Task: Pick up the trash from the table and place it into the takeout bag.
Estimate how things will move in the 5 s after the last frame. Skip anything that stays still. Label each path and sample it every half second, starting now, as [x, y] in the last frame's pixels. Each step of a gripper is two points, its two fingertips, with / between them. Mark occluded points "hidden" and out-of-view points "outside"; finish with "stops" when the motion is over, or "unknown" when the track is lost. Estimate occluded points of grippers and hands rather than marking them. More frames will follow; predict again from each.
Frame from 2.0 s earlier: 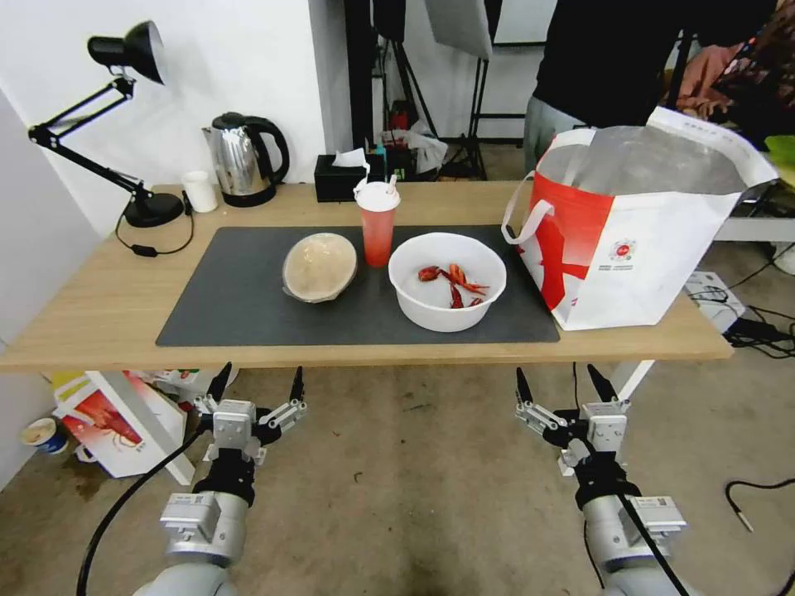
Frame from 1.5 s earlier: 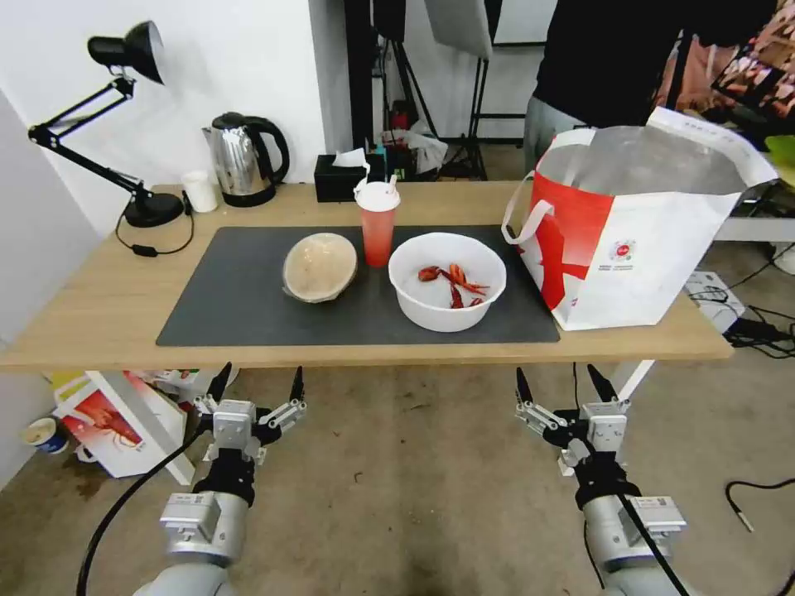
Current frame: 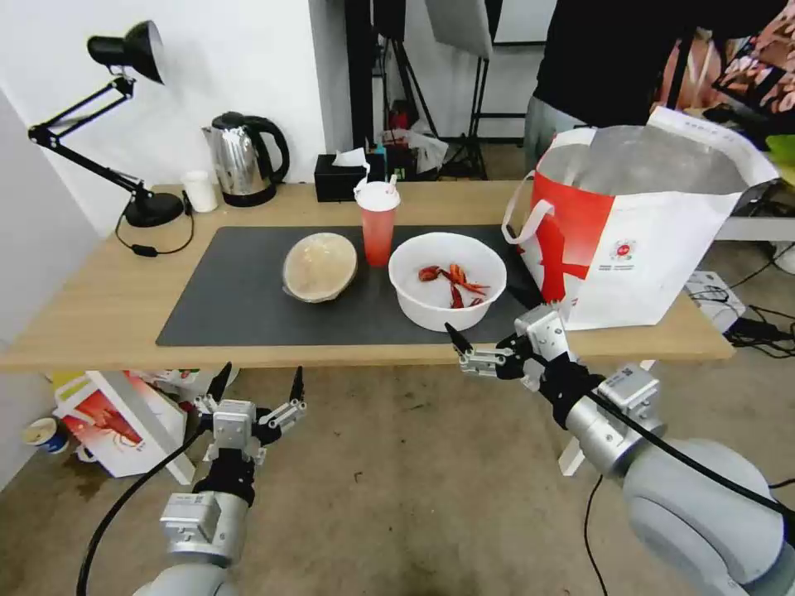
right gripper: [446, 324]/[507, 287] [429, 284]/[487, 241] [422, 257]/[462, 210] [426, 277]/[457, 228] [430, 290]/[456, 239] [428, 290]/[453, 240] [418, 289]/[441, 242] [410, 292]/[433, 244] [405, 296]/[429, 249] [401, 302]/[424, 256] [398, 309]/[420, 264]

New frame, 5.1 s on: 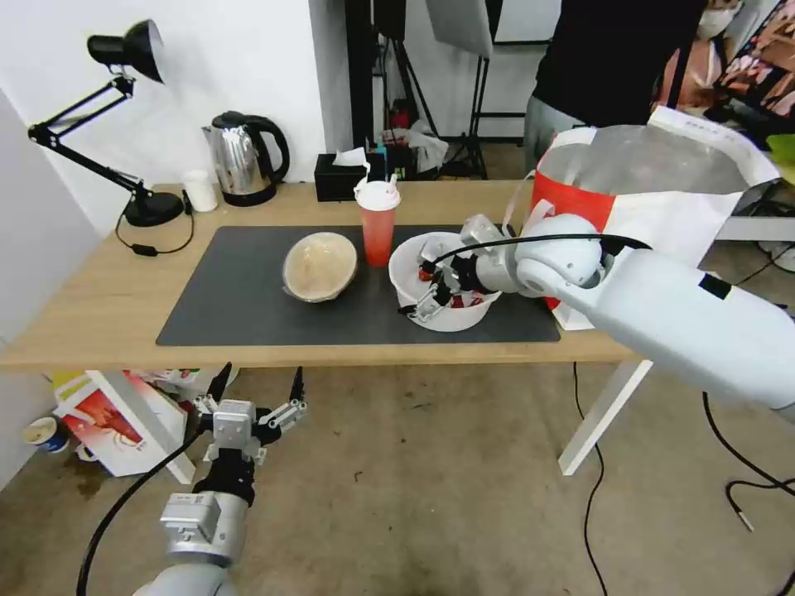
white plastic bowl with crayfish shells: [447, 281] [447, 281] [447, 281] [447, 281] [447, 281] [447, 281] [448, 279] [449, 276] [451, 270] [456, 249] [462, 227]
right gripper: [397, 310]/[420, 266] [398, 313]/[419, 268] [400, 315]/[420, 271] [406, 319]/[426, 274] [411, 323]/[430, 277] [413, 326]/[431, 283] [415, 321]/[430, 288] [417, 312]/[429, 292] [419, 300]/[428, 290] [421, 273]/[429, 264] [422, 246]/[431, 237]

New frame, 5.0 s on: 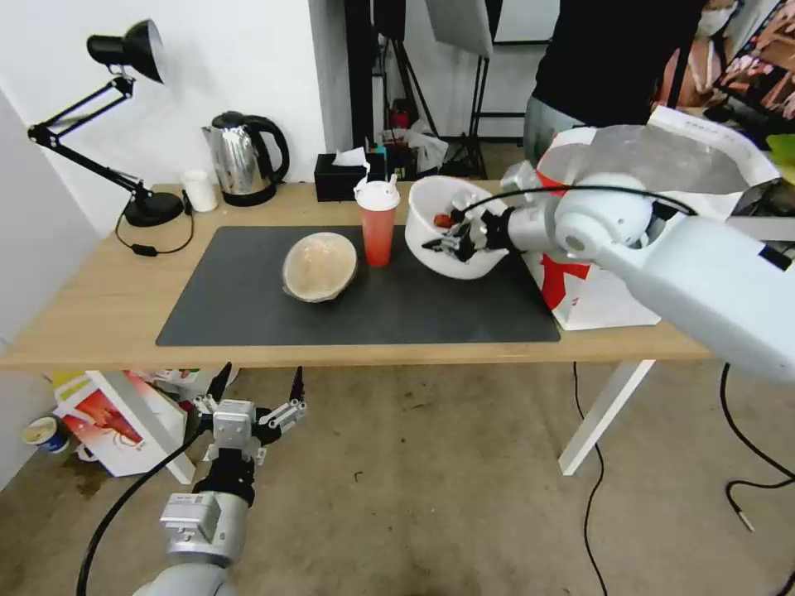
white plastic bowl with crayfish shells: [462, 227] [473, 168] [484, 100] [513, 52] [552, 61] [586, 89] [597, 126] [604, 148] hidden hidden hidden
right gripper: [422, 246]/[431, 237] [428, 186]/[437, 177] [434, 115]/[444, 107] [461, 60]/[470, 52] [502, 67]/[512, 60] [537, 96]/[547, 90] [551, 134]/[561, 127] [558, 156]/[571, 149] [555, 156]/[577, 144] [553, 147]/[594, 121] [551, 94]/[603, 61]

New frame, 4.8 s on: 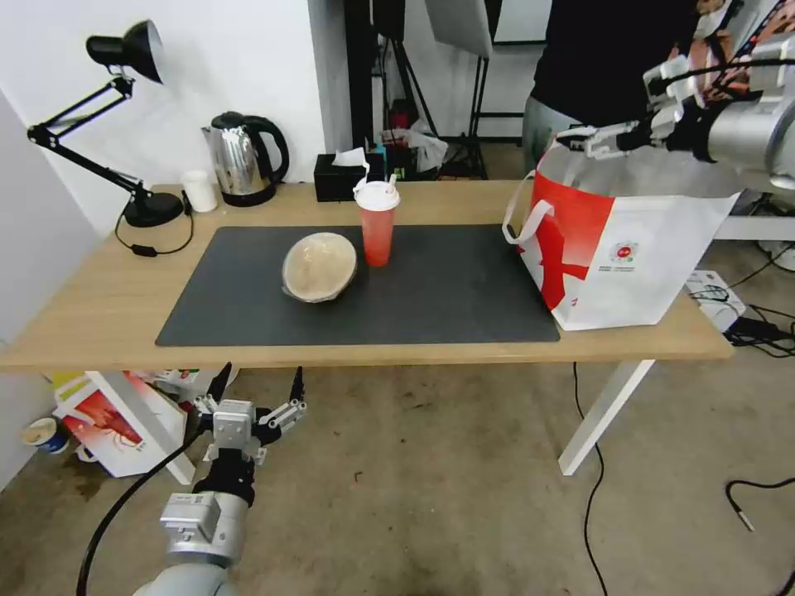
right gripper: [554, 137]/[602, 97] [547, 31]/[605, 6] [503, 6]/[589, 6] [506, 106]/[588, 102] [486, 233]/[565, 225] [490, 273]/[568, 266] [494, 312]/[572, 308] [498, 351]/[575, 349] [506, 364]/[581, 365] [509, 372]/[584, 375] [504, 375]/[578, 377]

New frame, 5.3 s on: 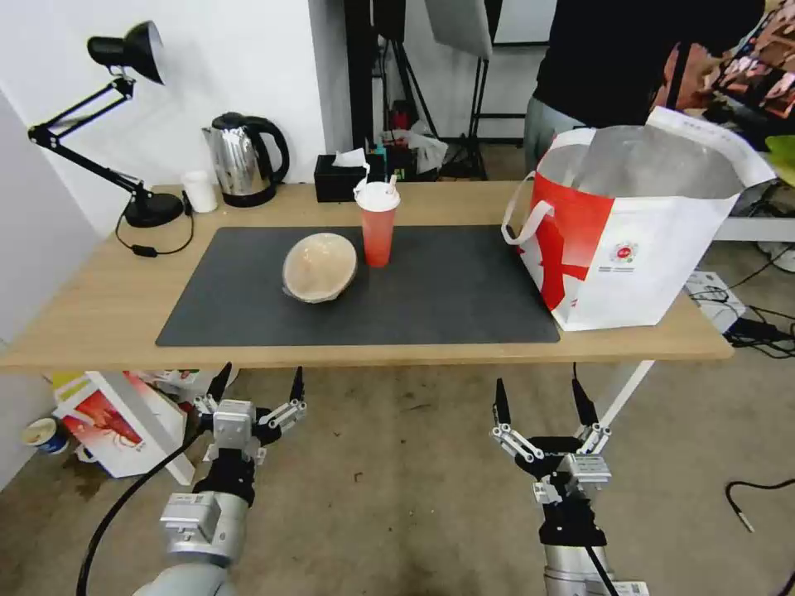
right gripper: [499, 379]/[574, 379] [497, 366]/[574, 363] [465, 266]/[545, 245] [411, 216]/[477, 185] [389, 236]/[445, 212] [405, 241]/[457, 222] [395, 225]/[443, 209] [382, 221]/[427, 205] [375, 220]/[416, 204] [369, 219]/[409, 202] [364, 218]/[402, 200]

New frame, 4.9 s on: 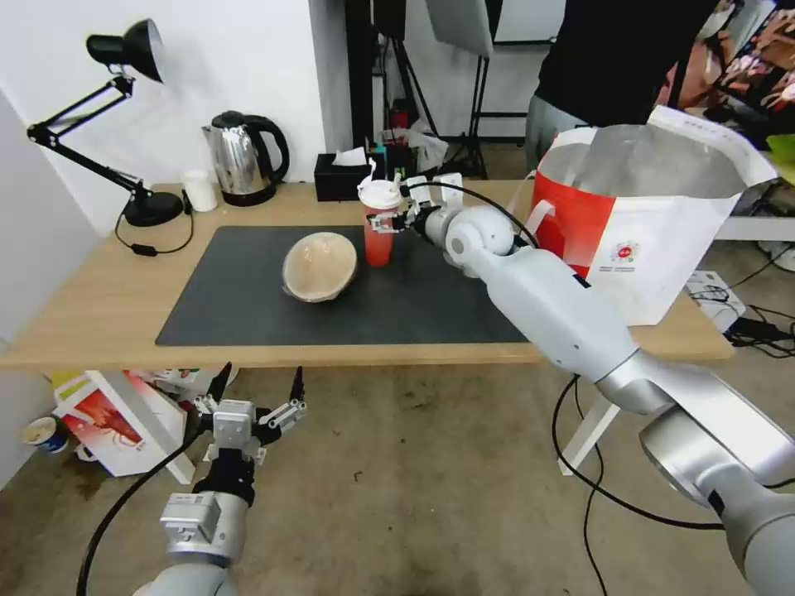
red drink cup with white lid: [379, 222] [378, 223] [378, 223] [383, 217] [403, 184] [470, 129] [537, 74] [572, 88] [598, 118] [619, 147] [616, 161]
right gripper: [365, 217]/[402, 200] [360, 218]/[398, 201] [358, 217]/[393, 202] [370, 211]/[392, 200] [396, 175]/[415, 165] [463, 119]/[483, 109] [529, 63]/[550, 52] [565, 76]/[585, 65] [592, 105]/[612, 94] [613, 134]/[633, 123] [610, 149]/[630, 138]

